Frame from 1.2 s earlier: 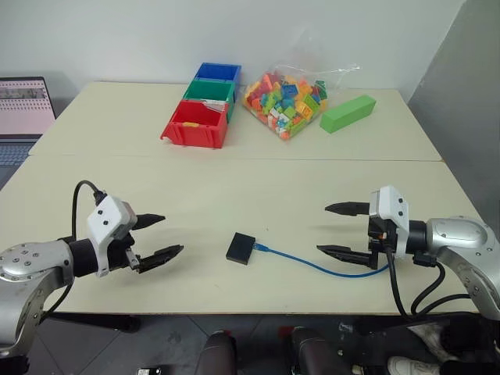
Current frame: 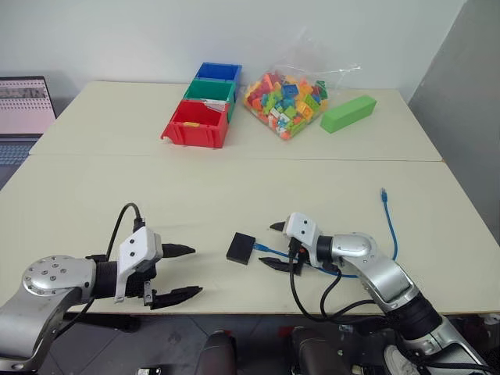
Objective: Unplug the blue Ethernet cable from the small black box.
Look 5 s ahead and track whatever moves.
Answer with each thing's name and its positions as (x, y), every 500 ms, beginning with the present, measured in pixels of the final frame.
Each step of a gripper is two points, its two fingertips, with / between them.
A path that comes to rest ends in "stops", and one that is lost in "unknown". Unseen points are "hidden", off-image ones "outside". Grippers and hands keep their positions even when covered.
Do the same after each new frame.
small black box: (241, 248) (240, 240) (238, 231) (233, 228) (231, 229) (231, 233) stops
blue Ethernet cable: (344, 250) (341, 244) (339, 237) (337, 232) (338, 231) (340, 235) stops
left gripper: (195, 251)/(202, 288) (204, 241)/(212, 274) (215, 230)/(224, 255) (223, 220)/(232, 240) (231, 225)/(234, 234) (234, 230)/(235, 238) (236, 232)/(236, 240) stops
right gripper: (270, 227)/(259, 259) (265, 223)/(259, 246) (259, 218)/(257, 229) (252, 215)/(253, 222) (250, 213)/(252, 221) (252, 212)/(253, 229) (252, 215)/(252, 236) (251, 220)/(249, 237) (253, 221)/(250, 237) (253, 225)/(250, 236) (256, 227)/(252, 240)

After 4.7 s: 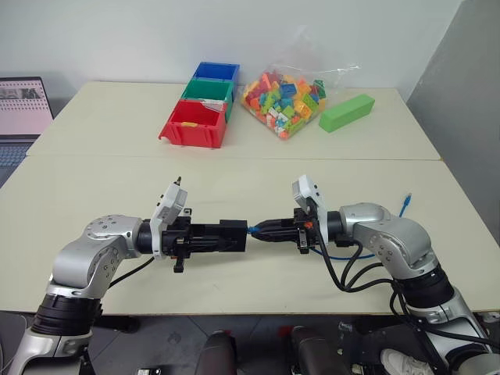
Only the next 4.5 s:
small black box: (233, 236) (233, 237) (234, 237) (235, 237) (236, 239) (221, 239) (214, 221) (202, 175) (179, 162) (177, 169)
blue Ethernet cable: (341, 237) (341, 238) (341, 238) (341, 238) (341, 239) (346, 239) (360, 220) (365, 218) stops
left gripper: (236, 232)/(236, 241) (237, 233)/(237, 242) (237, 233)/(237, 242) (238, 233)/(238, 242) (239, 235)/(239, 244) (224, 235)/(225, 243) (217, 217)/(219, 225) (203, 173)/(208, 179) (178, 160)/(184, 165) (166, 173)/(194, 177)
right gripper: (254, 227)/(251, 234) (257, 228)/(253, 244) (255, 228)/(252, 242) (252, 228)/(250, 237) (253, 230)/(250, 237) (267, 224)/(265, 229) (294, 174)/(292, 179) (311, 152)/(291, 161) (273, 164)/(255, 191) (273, 167)/(255, 195)

